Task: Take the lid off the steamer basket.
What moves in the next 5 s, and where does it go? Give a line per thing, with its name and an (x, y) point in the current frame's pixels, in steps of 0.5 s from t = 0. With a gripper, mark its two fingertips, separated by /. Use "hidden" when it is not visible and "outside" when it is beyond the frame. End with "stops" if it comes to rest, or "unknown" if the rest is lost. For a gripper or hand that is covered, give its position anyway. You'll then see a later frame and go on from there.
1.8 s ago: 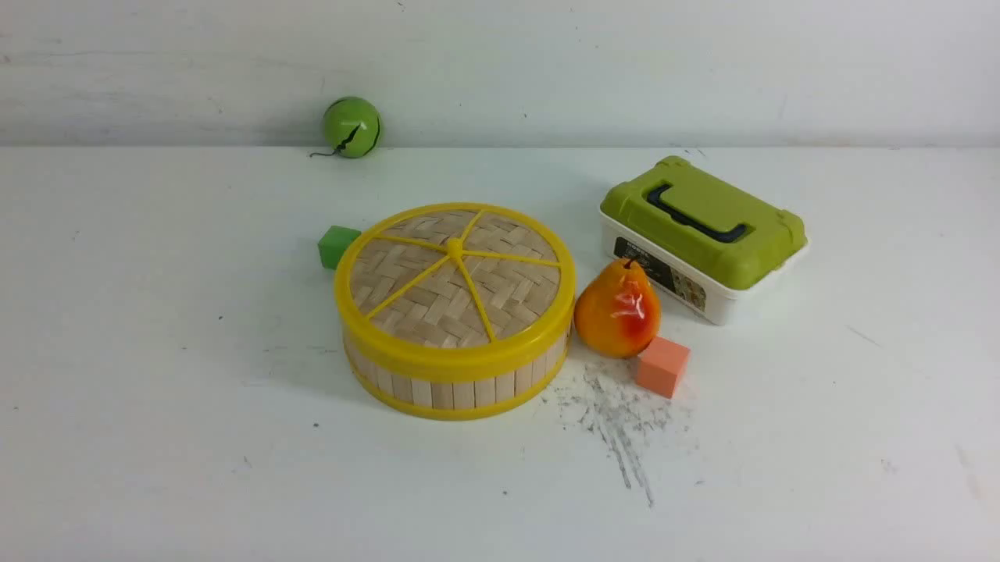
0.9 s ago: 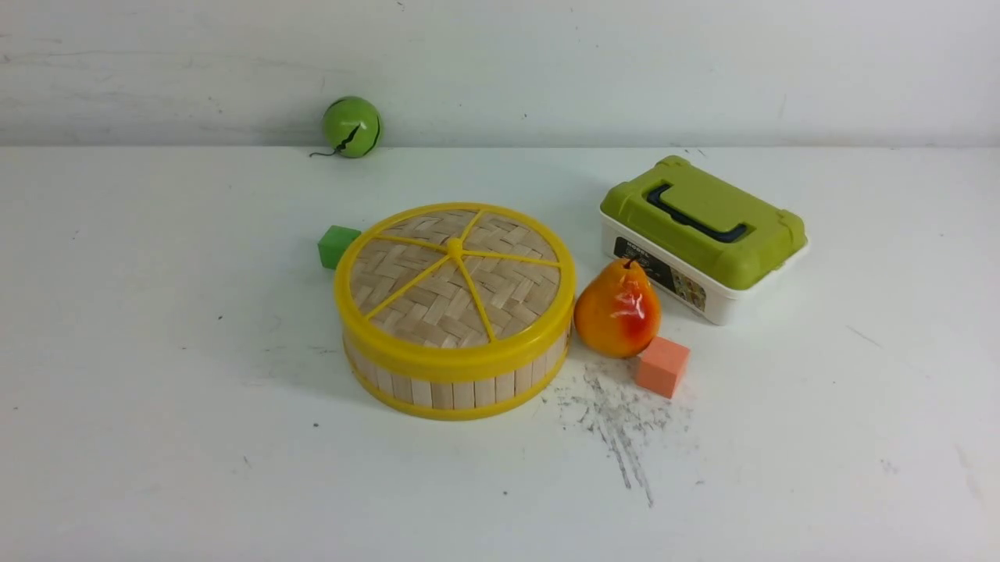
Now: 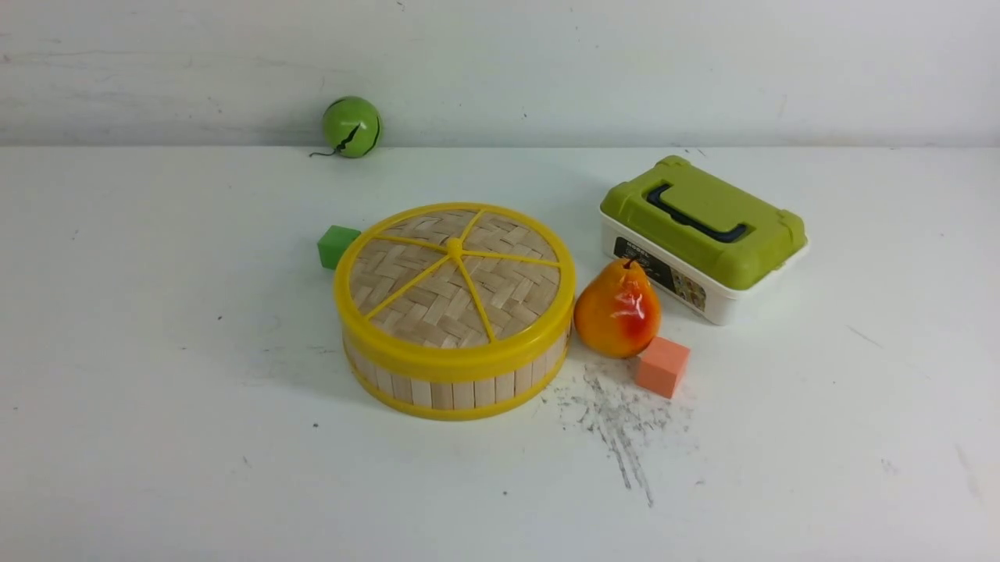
yellow-rimmed woven steamer lid: (455, 286) (455, 286) (455, 286) (455, 286) (455, 286) (455, 286) (455, 286) (455, 286) (452, 274) (390, 150) (249, 219)
robot's left gripper: outside outside outside (68, 455)/(68, 455) (359, 370)/(359, 370) (406, 264)/(406, 264) (451, 216)/(487, 223) (441, 240)/(481, 250) (454, 241)/(466, 244) (394, 88)/(408, 93) (112, 95)/(129, 95)

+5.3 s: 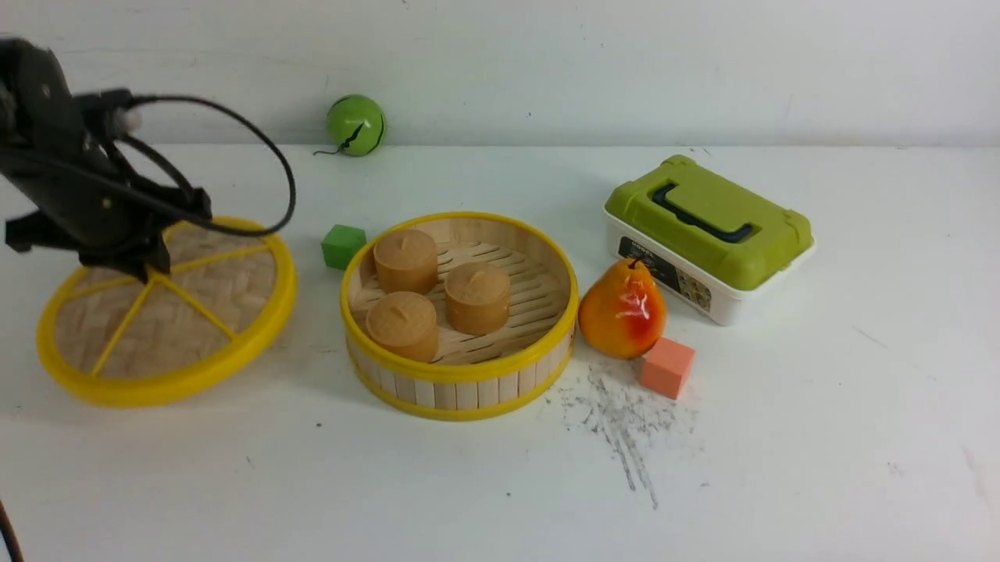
yellow-rimmed woven steamer lid: (166, 311) (197, 339) stops
robot's left gripper: (147, 263)/(161, 261) (181, 306)/(203, 302) (94, 40)/(111, 36) outside outside outside outside outside stops

